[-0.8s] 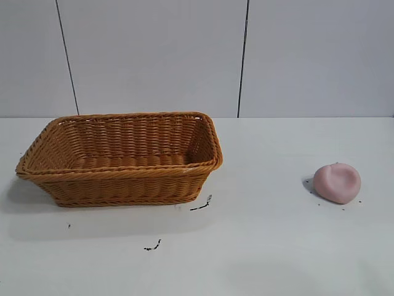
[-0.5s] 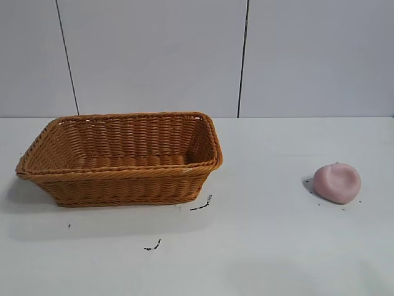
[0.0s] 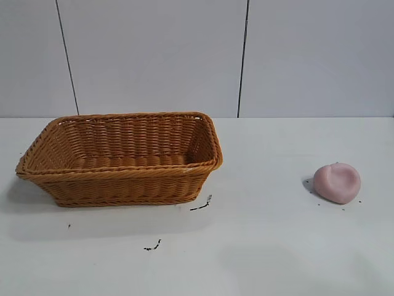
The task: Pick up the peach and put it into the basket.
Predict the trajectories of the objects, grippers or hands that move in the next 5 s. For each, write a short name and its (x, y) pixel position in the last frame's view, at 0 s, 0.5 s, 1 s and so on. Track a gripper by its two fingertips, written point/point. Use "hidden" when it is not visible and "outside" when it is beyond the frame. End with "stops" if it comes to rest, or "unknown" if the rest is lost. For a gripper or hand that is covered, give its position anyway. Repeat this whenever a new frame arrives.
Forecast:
pink peach: (337, 183) (337, 183) (337, 183) (337, 183) (339, 173) (344, 138) (286, 60) (184, 87) (144, 134) (142, 161) (142, 161)
black robot gripper: outside outside (331, 150)/(392, 150) (321, 171)/(379, 170) (326, 172)/(355, 173) (341, 136)/(336, 140) (283, 59)/(278, 62) (181, 85)/(177, 89) (129, 113)/(149, 110) (113, 108)/(167, 95) (203, 65)/(251, 60)

